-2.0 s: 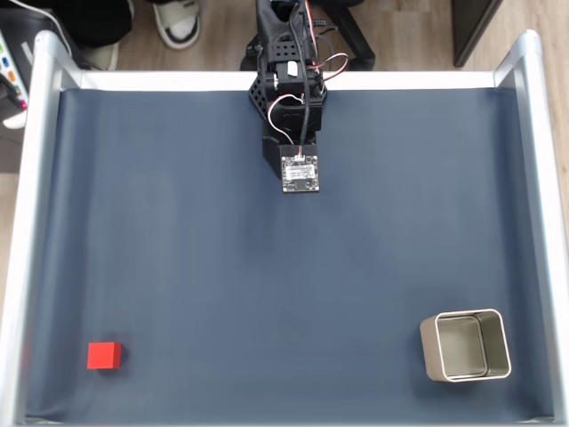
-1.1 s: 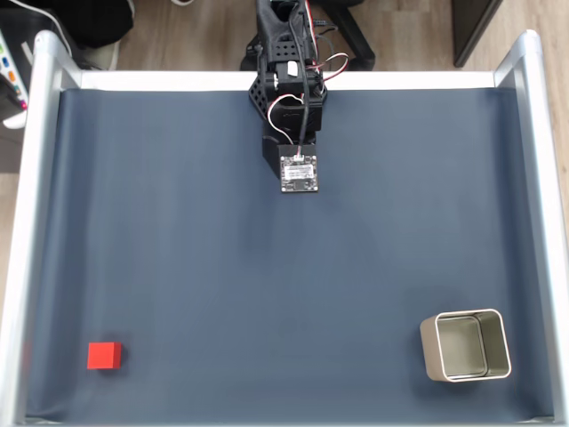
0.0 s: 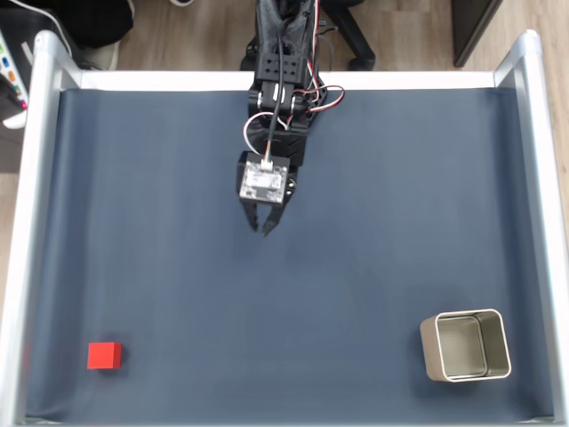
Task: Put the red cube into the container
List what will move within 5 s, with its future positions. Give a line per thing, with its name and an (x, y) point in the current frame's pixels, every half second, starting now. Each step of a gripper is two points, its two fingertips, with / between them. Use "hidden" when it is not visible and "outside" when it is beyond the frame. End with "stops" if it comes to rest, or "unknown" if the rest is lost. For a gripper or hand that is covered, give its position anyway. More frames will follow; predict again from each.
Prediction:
red cube: (104, 356) (104, 356) (104, 356) (104, 356) (104, 356) (104, 356) (104, 356) (104, 356) (96, 354) (95, 353) (137, 355)
gripper: (262, 233)/(262, 233) (204, 248)/(204, 248) (147, 289)/(147, 289) (101, 310)/(121, 320) (75, 319)/(115, 344) (67, 335)/(107, 363) (76, 349)/(116, 376) (78, 355)/(114, 378) (79, 355)/(103, 370) (79, 355)/(95, 365) (103, 356)/(118, 365)

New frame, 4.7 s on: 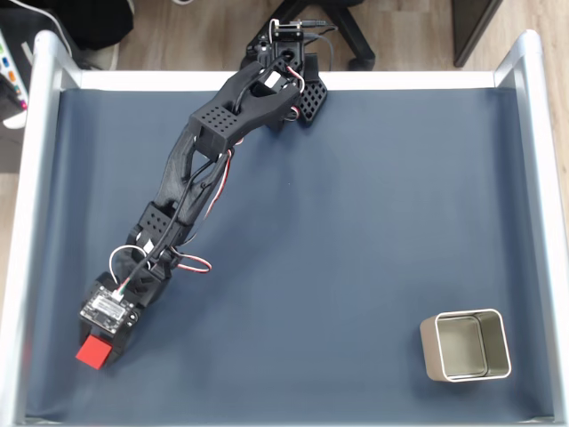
red cube: (94, 352) (165, 357) (241, 359) (335, 350) (428, 341) (469, 338) (473, 340) (477, 342) (459, 342) (451, 335) (451, 335)
gripper: (79, 355)/(95, 365) (123, 362)/(139, 371) (239, 367)/(258, 369) (373, 345)/(393, 340) (446, 340)/(464, 331) (464, 348)/(481, 338) (464, 352)/(481, 342) (464, 353)/(481, 343) (465, 353)/(488, 339) (463, 355)/(488, 340) (463, 355)/(464, 354)

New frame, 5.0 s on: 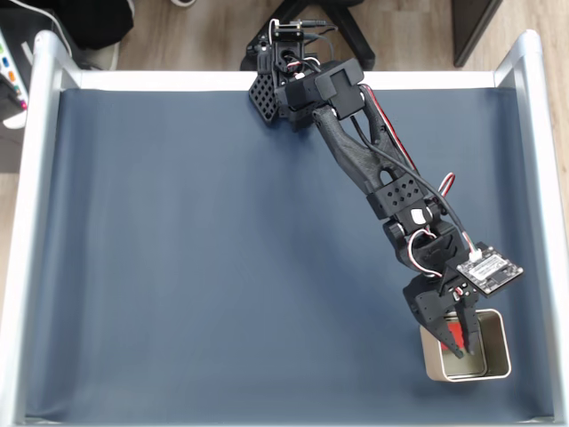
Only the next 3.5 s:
gripper: (463, 355)/(464, 354) (384, 345)/(384, 345) (292, 276)/(292, 276) (279, 235)/(279, 235) (280, 216)/(280, 216) (282, 189)/(282, 189) (283, 178)/(283, 178) (284, 178)/(284, 178)

